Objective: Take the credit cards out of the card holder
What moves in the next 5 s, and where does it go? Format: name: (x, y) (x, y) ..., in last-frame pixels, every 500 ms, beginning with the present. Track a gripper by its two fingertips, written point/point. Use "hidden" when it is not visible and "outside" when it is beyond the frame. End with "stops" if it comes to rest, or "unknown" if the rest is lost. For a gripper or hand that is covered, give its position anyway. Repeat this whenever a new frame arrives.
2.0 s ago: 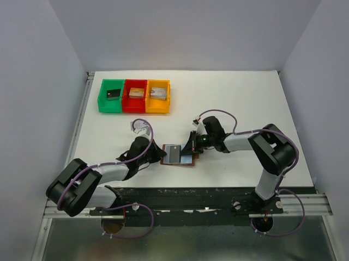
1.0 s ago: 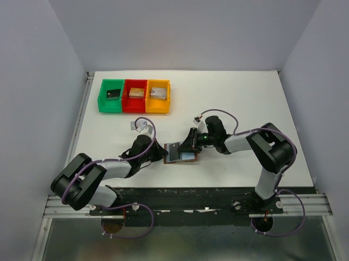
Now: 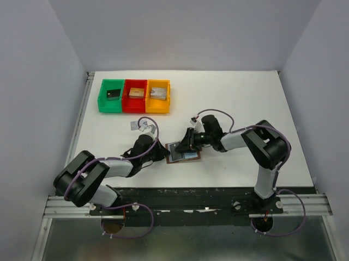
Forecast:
black credit card: (176, 152) (176, 152) (177, 153) (179, 153) (181, 153) (183, 153) (185, 152) (186, 151) (191, 147) (196, 143) (190, 150)
robot's left gripper: (170, 152)/(170, 152) (170, 152)/(170, 152) (170, 153)/(170, 153) (170, 153)/(170, 153) (170, 153)/(170, 153) (170, 153)/(170, 153) (169, 154)/(169, 154) (169, 154)/(169, 154) (168, 155)/(168, 155) (163, 142)/(175, 142) (163, 130)/(171, 135)
robot's right gripper: (175, 150)/(177, 151) (173, 151)/(175, 153) (175, 153)/(177, 154) (177, 154)/(179, 154) (180, 153)/(182, 154) (183, 153)/(184, 153) (185, 152)/(185, 152) (186, 152)/(186, 152) (194, 147)/(194, 147) (201, 141)/(201, 141) (188, 159)/(188, 159)

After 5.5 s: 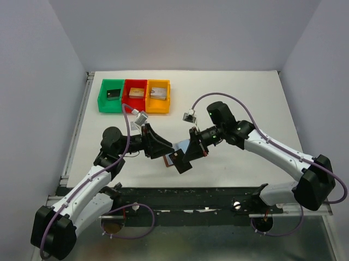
black credit card: (181, 161) (179, 157) (177, 153) (172, 144) (169, 139) (171, 139) (172, 140) (163, 128) (162, 125) stops
robot's left gripper: (173, 144)/(174, 149) (177, 154)/(177, 155) (174, 149)/(174, 149) (163, 137)/(163, 137) (162, 136)/(162, 136) (161, 137)/(161, 138) (162, 138)/(162, 138) (155, 127)/(155, 127) (156, 122)/(156, 122) (156, 121)/(156, 121) (153, 122)/(155, 121)
robot's right gripper: (183, 161)/(183, 161) (182, 161)/(182, 161) (183, 155)/(186, 150) (180, 146)/(183, 144) (176, 142)/(176, 142) (178, 142)/(178, 142) (180, 144)/(182, 142) (194, 139)/(202, 136) (197, 145)/(204, 143) stops

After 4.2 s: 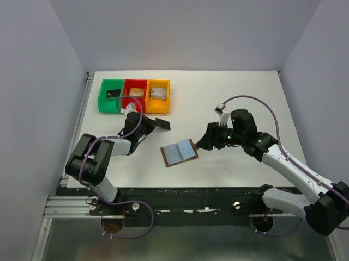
robot's left gripper: (157, 121)/(157, 121) (155, 121)/(155, 121) (151, 125)/(155, 121) (148, 123)/(156, 119) (154, 144)/(164, 142) (152, 152)/(161, 151) (160, 150)/(168, 150) (168, 153)/(176, 153) (167, 154)/(175, 154) (167, 155)/(175, 155) (172, 155)/(179, 155)
robot's right gripper: (196, 145)/(204, 143) (196, 146)/(203, 144) (195, 146)/(203, 144) (197, 144)/(207, 143) (193, 147)/(204, 145) (197, 145)/(203, 144) (202, 151)/(202, 151) (200, 151)/(200, 151) stops

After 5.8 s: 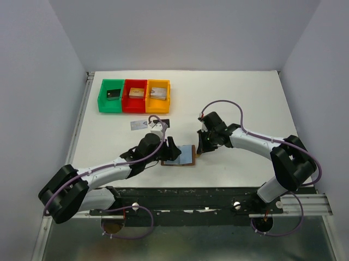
brown card holder: (178, 155) (178, 155) (178, 155) (180, 155) (183, 156) (184, 156) (185, 156) (188, 156) (191, 157) stops
robot's left gripper: (171, 150)/(180, 151) (164, 154)/(173, 154) (165, 155)/(174, 155) (171, 156)/(179, 157) (173, 156)/(181, 157) (175, 156)/(183, 158) (176, 156)/(184, 158) (179, 155)/(186, 158) (180, 153)/(188, 156) (178, 155)/(186, 157) (178, 156)/(186, 158)

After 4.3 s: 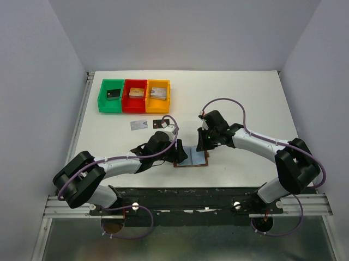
robot's left gripper: (179, 154)/(187, 156) (178, 155)/(186, 157) (178, 156)/(186, 158) (181, 155)/(189, 158) (187, 155)/(195, 158) (191, 154)/(199, 157) (194, 151)/(202, 154) (196, 153)/(203, 156) (202, 145)/(209, 149) (208, 144)/(215, 148) (193, 145)/(202, 148)
robot's right gripper: (197, 150)/(197, 150) (198, 153)/(203, 152) (200, 155)/(204, 154) (199, 155)/(202, 155) (197, 155)/(201, 154) (196, 154)/(204, 153) (201, 151)/(210, 150) (203, 156)/(213, 155) (208, 159)/(217, 158) (213, 157)/(223, 157) (202, 158)/(212, 159)

